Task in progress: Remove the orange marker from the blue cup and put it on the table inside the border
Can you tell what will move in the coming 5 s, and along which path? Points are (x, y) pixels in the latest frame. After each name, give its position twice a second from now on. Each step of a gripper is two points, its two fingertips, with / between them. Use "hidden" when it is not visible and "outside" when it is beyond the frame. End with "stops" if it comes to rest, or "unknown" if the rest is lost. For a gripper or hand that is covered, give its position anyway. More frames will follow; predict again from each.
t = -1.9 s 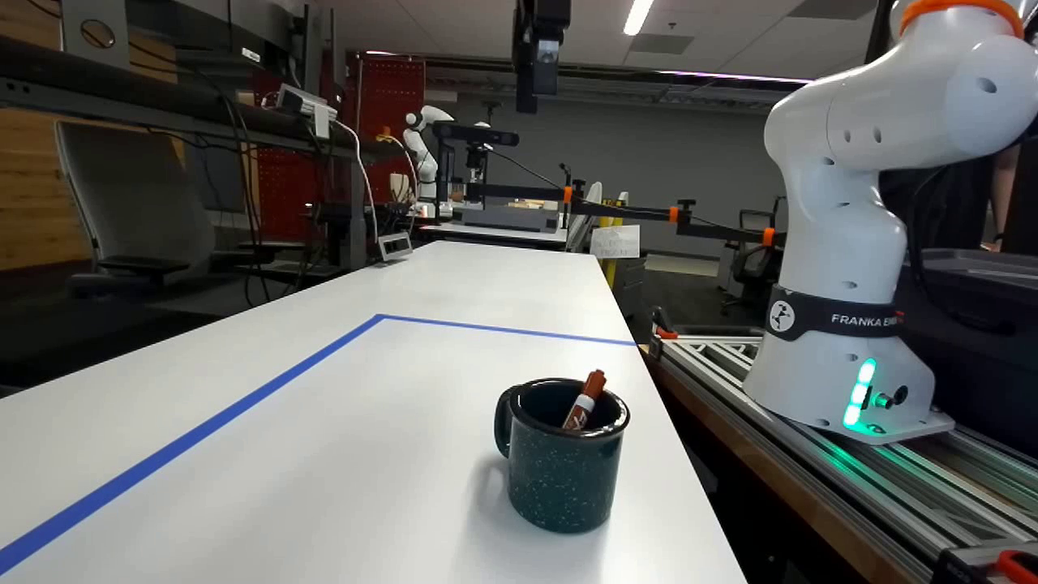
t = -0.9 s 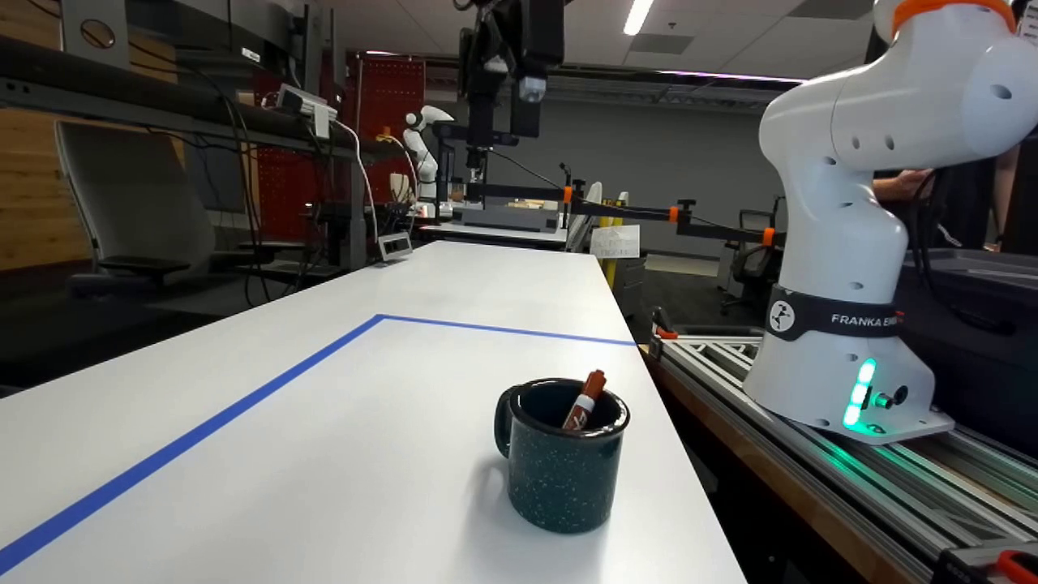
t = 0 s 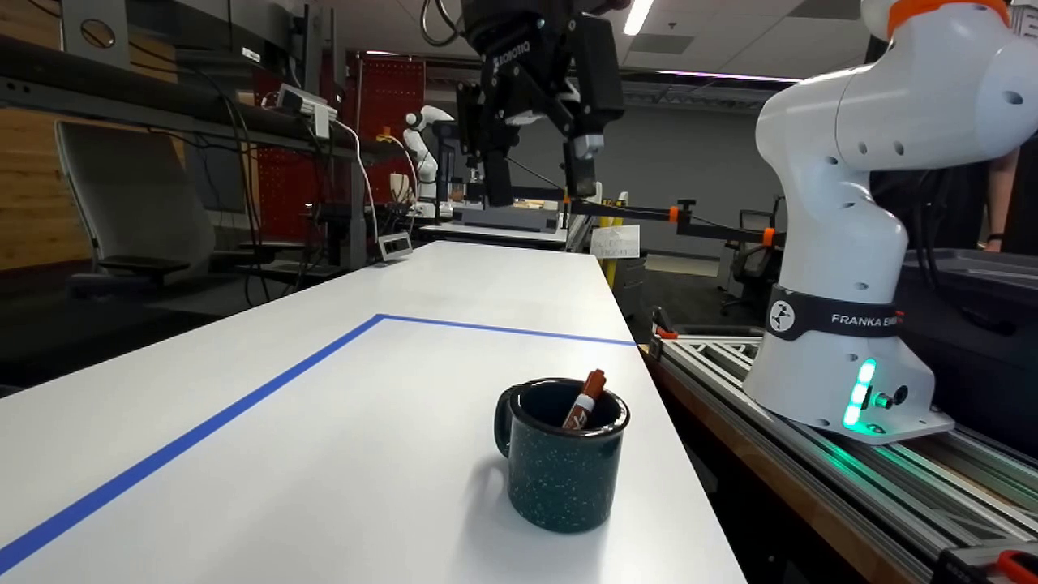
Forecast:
gripper: (502, 207)/(577, 200) (529, 255)/(614, 252) (520, 308)/(602, 316) (524, 356)/(615, 364) (522, 371)/(612, 381) (516, 399)/(596, 412) (506, 399)/(591, 416) (527, 381)/(619, 401) (556, 379)/(646, 400) (566, 377)/(650, 399) (576, 377)/(639, 396)

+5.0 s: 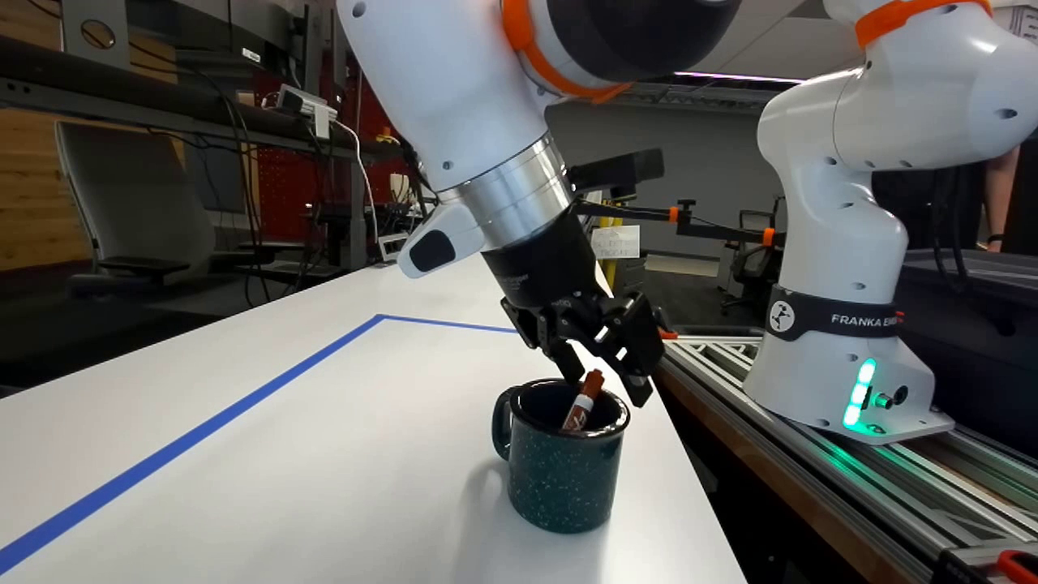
orange marker: (571, 428) (570, 427) (575, 431) (577, 433) (582, 406) (587, 360) (574, 320) (521, 304) (506, 338) (494, 375) (482, 412)
gripper: (576, 377)/(639, 396) (579, 378)/(627, 393) (591, 384)/(615, 392) (595, 386)/(610, 391) (597, 360)/(614, 363) (607, 315)/(624, 318) (603, 288)/(615, 293) (559, 282)/(564, 288) (506, 340)/(509, 347) (517, 402)/(521, 410) (519, 405)/(525, 415)

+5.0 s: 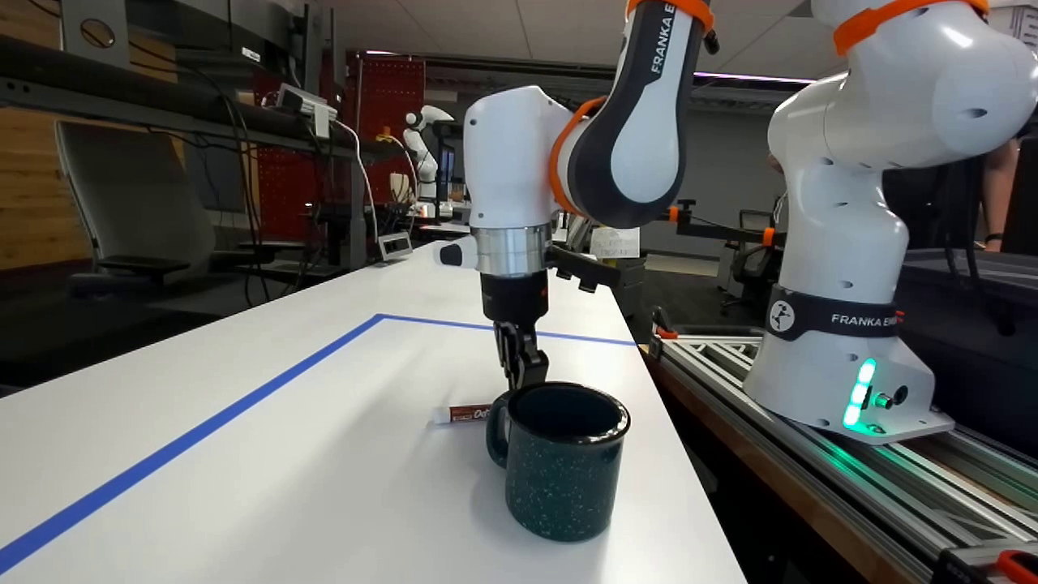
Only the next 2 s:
gripper: (519, 405)/(525, 415) (525, 389)/(546, 417) (526, 348)/(549, 376) (514, 317)/(517, 337) (515, 315)/(517, 334)

